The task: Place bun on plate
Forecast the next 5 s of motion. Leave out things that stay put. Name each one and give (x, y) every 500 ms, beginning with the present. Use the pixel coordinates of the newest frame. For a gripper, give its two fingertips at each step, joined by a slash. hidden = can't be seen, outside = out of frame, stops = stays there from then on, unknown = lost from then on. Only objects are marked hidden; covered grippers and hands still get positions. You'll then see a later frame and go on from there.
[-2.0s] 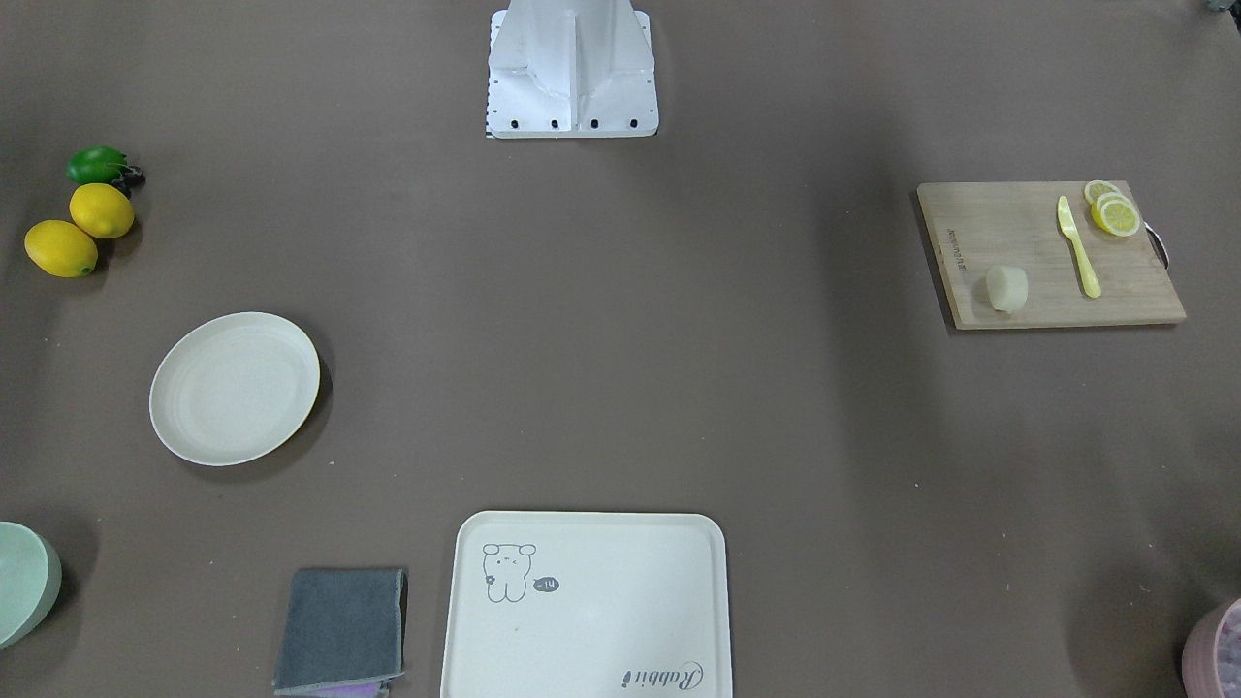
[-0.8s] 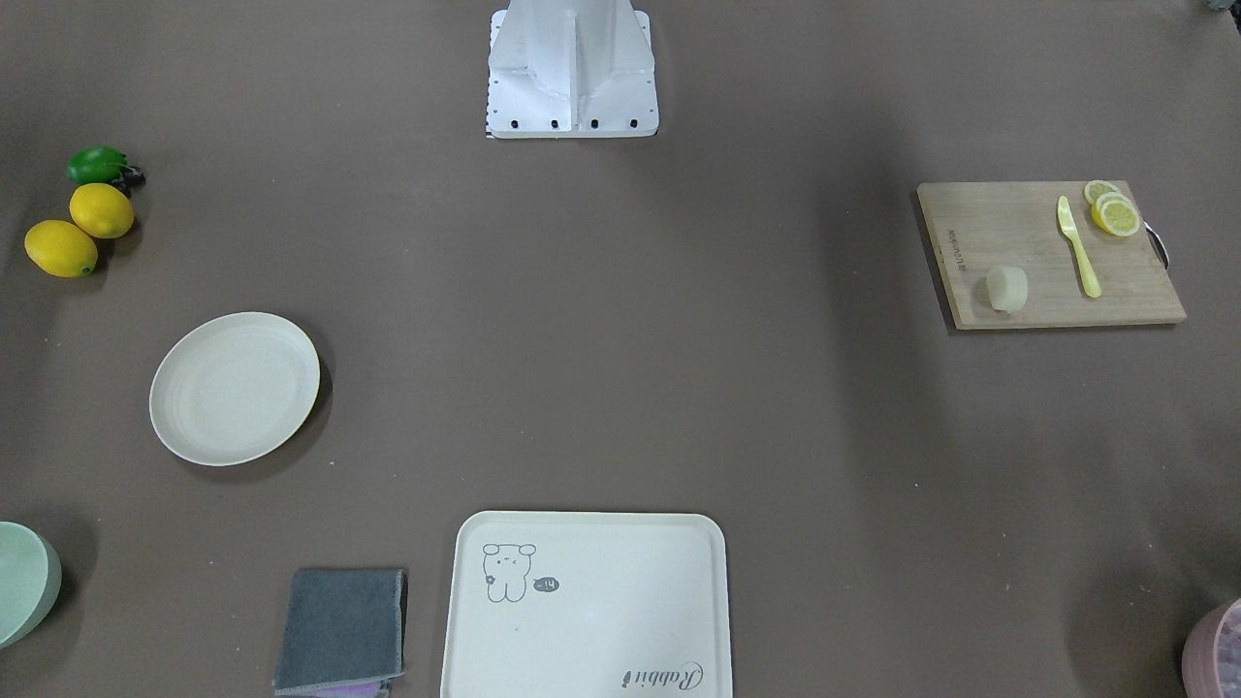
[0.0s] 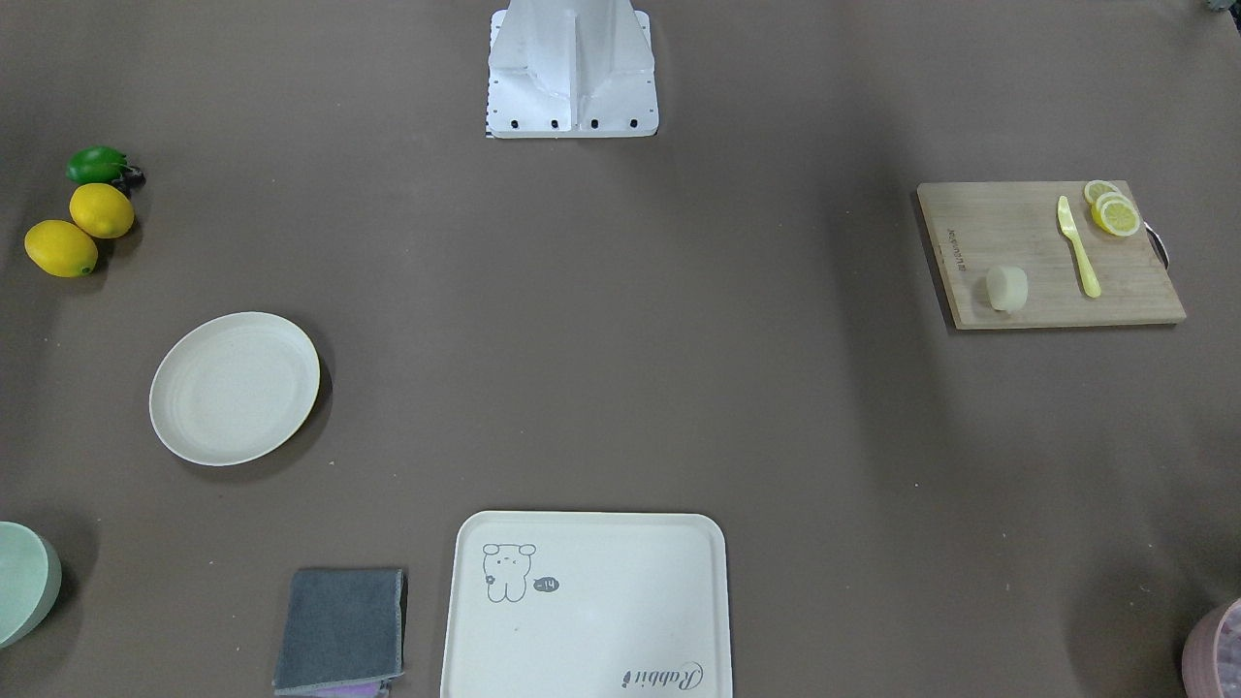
robot's right gripper: outside outside outside outside outside outside outside (89, 353)/(15, 366) (187, 367)/(120, 376) (199, 369)/(148, 376) (177, 380)/(172, 381)

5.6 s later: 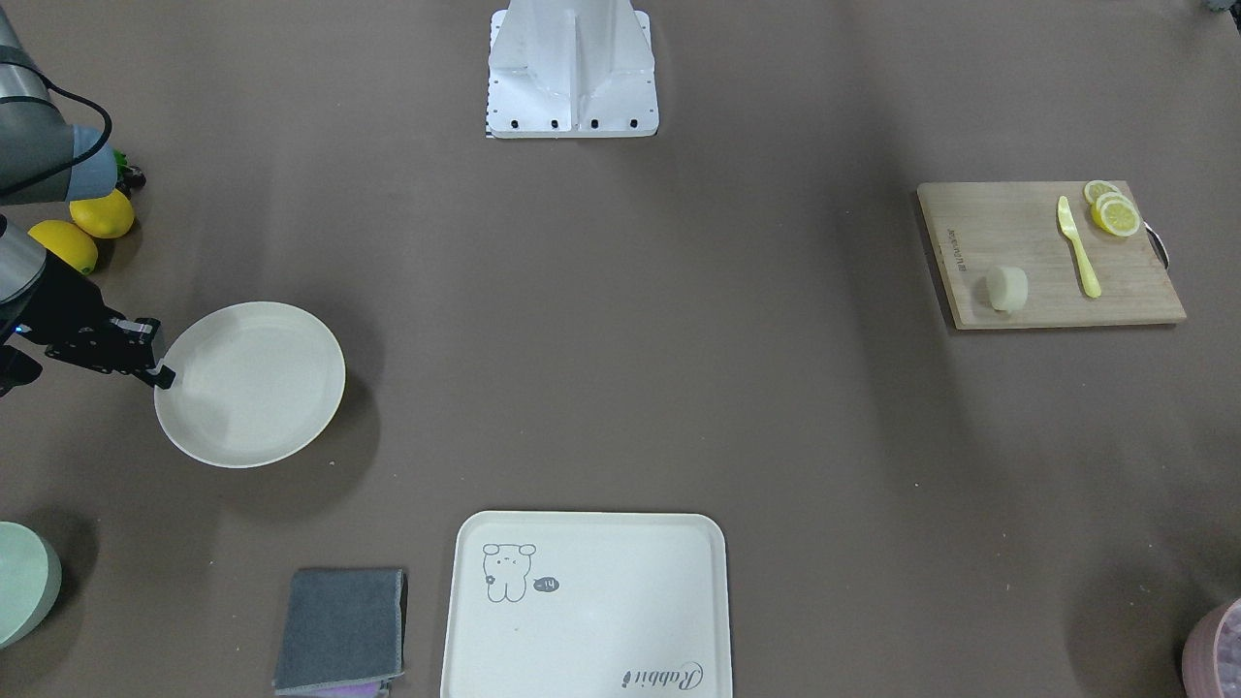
round white plate: (250, 384) (374, 367) (499, 351) (588, 340) (591, 343) stops
robot's left gripper: outside outside outside outside outside outside outside outside (1216, 281)/(1145, 277) (1103, 279)/(1038, 278) (1053, 276)/(990, 274)
robot's right gripper: (171, 384)/(168, 385) (298, 382)/(296, 383) (464, 360)/(461, 360) (520, 351)/(517, 352) (531, 350)/(527, 351) (532, 347)/(518, 350) (531, 341)/(466, 353) (415, 374)/(345, 385) (277, 389)/(201, 404) (193, 373)/(114, 389) (189, 369)/(111, 383)

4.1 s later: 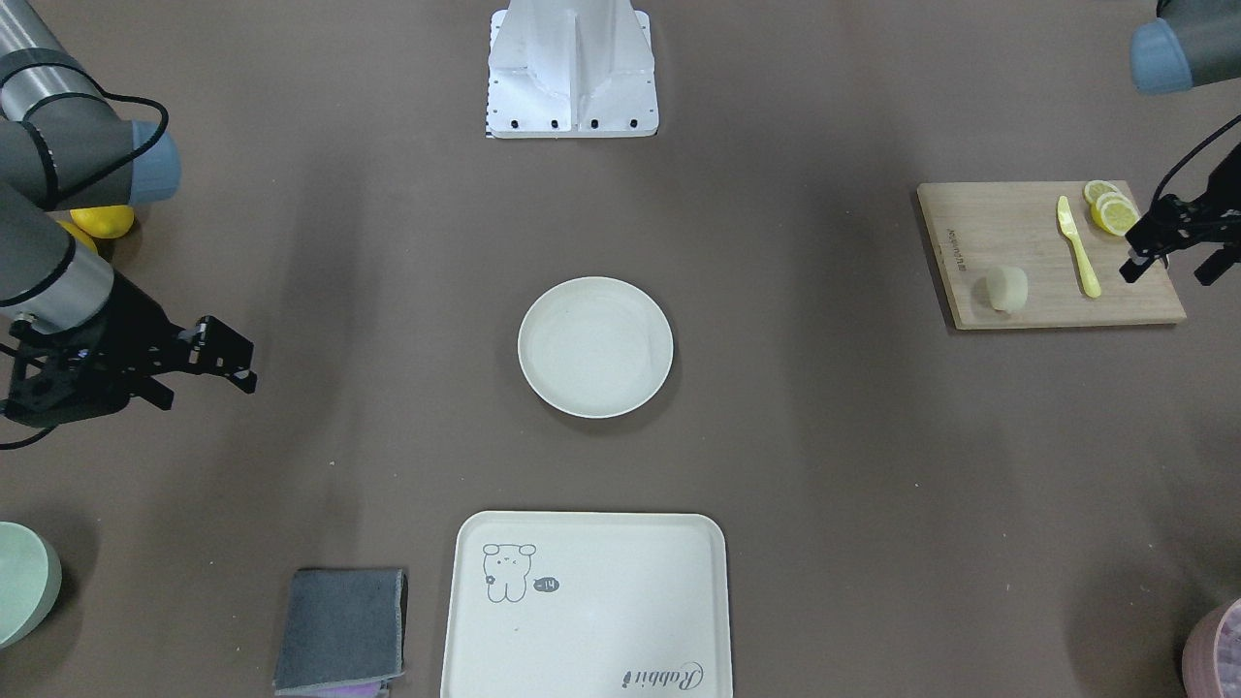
small pale bun: (1006, 289) (1006, 289) (1006, 289) (1006, 289) (1007, 289) (1010, 289) (1013, 289) (986, 309) (880, 330) (706, 322) (604, 324)
robot's left gripper: (1198, 282)/(1127, 279) (1090, 279)/(1026, 278) (1049, 276)/(987, 274) (1040, 279)/(979, 277) (1041, 282)/(985, 282) (1022, 286)/(996, 286) (1015, 286)/(1002, 286) (1007, 298)/(993, 297) (899, 336)/(885, 337) (716, 315)/(701, 317) (609, 314)/(594, 317)
robot's right gripper: (255, 388)/(179, 403) (191, 372)/(113, 388) (190, 367)/(112, 382) (196, 361)/(119, 376) (199, 361)/(122, 376) (199, 359)/(122, 374) (198, 353)/(121, 369) stops

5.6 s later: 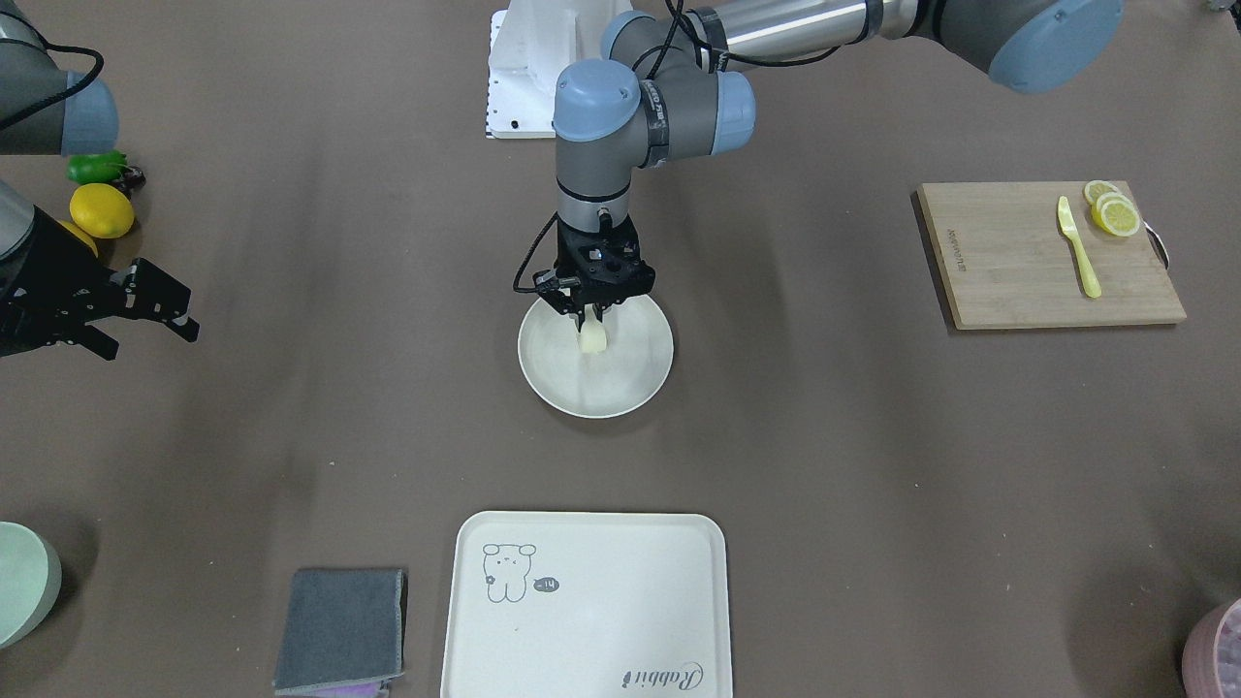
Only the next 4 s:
robot's left gripper: (596, 325)/(582, 327) (599, 330)/(583, 333) (625, 320)/(560, 330) (683, 314)/(614, 322) (763, 319)/(692, 328) (925, 325)/(849, 326) (1213, 300)/(1127, 296) outside outside
robot's right gripper: (194, 336)/(119, 353) (197, 332)/(122, 349) (196, 330)/(121, 348) (184, 343)/(105, 360) (186, 357)/(104, 373) (12, 369)/outside outside outside outside

